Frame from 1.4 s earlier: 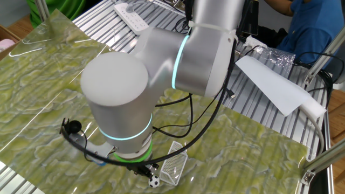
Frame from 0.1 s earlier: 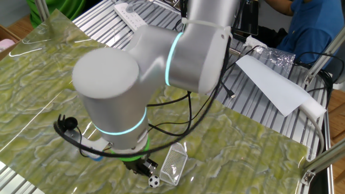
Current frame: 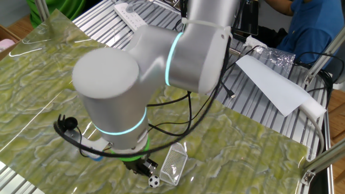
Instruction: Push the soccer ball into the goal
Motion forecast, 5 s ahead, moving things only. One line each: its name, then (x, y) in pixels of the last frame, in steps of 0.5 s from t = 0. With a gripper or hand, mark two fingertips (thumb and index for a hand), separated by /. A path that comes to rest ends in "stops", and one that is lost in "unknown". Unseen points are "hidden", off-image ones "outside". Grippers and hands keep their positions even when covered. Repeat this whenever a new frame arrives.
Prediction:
gripper: (140, 172)/(140, 172) (149, 179)/(149, 179) (151, 186)/(151, 186) (151, 193)/(151, 193) outside outside outside (155, 191)/(155, 191) (154, 189)/(154, 189) (153, 189)/(153, 189) (153, 186)/(153, 186)

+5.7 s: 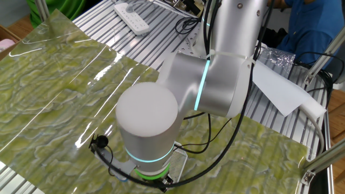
gripper: (154, 182)/(154, 182) (154, 181)/(154, 181) (155, 180)/(155, 180) (154, 181)/(154, 181) (149, 181)/(149, 181) (145, 177)/(145, 177) (142, 178)/(142, 178) (140, 173)/(140, 173) stops

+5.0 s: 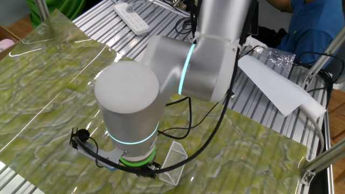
gripper: (140, 174)/(140, 174) (140, 174)/(140, 174) (140, 174)/(140, 174) (140, 174)/(140, 174) (140, 174)/(140, 174) (140, 174)/(140, 174) (140, 172)/(140, 172) (139, 175)/(139, 175) (140, 173)/(140, 173) (139, 170)/(139, 170) (135, 165)/(135, 165)

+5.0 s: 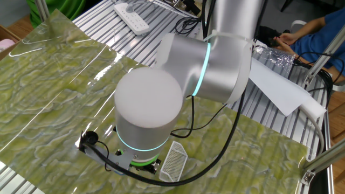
small black and white soccer ball: hidden (139, 156) (140, 156) (142, 154) (147, 152) (153, 151) (163, 148) (167, 144) (165, 143) stops
hand on the left: (280, 39)/(274, 38) (290, 27)/(284, 22) (308, 14)/(298, 11) (303, 15)/(289, 17) (309, 13)/(297, 11) (315, 11)/(302, 8) (315, 10)/(306, 8) (317, 10)/(308, 7) stops
hand on the right: (280, 37)/(277, 41) (294, 25)/(290, 29) (307, 16)/(302, 19) (301, 21)/(296, 22) (305, 16)/(302, 18) (309, 13)/(306, 15) (313, 10)/(309, 12) (314, 9)/(311, 12) stops
gripper: (137, 166)/(137, 166) (132, 159)/(132, 159) (133, 152)/(133, 152) (134, 152)/(134, 152) (135, 152)/(135, 152) (138, 148)/(138, 148) (139, 149)/(139, 149) (141, 145)/(141, 145) (141, 141)/(141, 141) (143, 139)/(143, 139) (149, 137)/(149, 137)

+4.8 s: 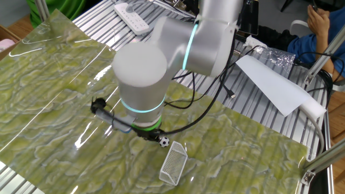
small black and white soccer ball: (164, 142) (164, 142) (164, 142) (164, 142) (164, 142) (164, 142) (164, 142) (165, 142) (166, 143) (167, 146) (169, 149)
gripper: (146, 139)/(146, 139) (150, 136)/(150, 136) (152, 134)/(152, 134) (155, 133)/(155, 133) (160, 133)/(160, 133) (161, 134)/(161, 134) (161, 136)/(161, 136) (161, 136)/(161, 136) (162, 137)/(162, 137) (163, 140)/(163, 140) (168, 144)/(168, 144)

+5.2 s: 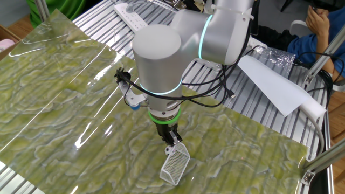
small black and white soccer ball: (170, 150) (172, 153) stops
hand on the left: (318, 11)/(310, 6) (318, 11)/(310, 6) (318, 11)/(310, 6) (317, 10)/(309, 6) (313, 8)/(306, 6) (312, 9)/(305, 8) (311, 10)/(303, 9) (310, 9)/(300, 12) (310, 9)/(296, 13) outside outside
hand on the right: (316, 9)/(313, 12) (316, 9)/(313, 12) (316, 9)/(313, 12) (316, 8)/(312, 12) (314, 5)/(310, 9) (314, 6)/(310, 10) (315, 7)/(310, 11) (307, 12)/(303, 17) (302, 18)/(296, 23) (290, 33)/(286, 44) (289, 34)/(285, 44)
gripper: (169, 144)/(169, 144) (168, 147)/(168, 147) (168, 151)/(168, 151) (168, 152)/(168, 152) (168, 149)/(168, 149) stops

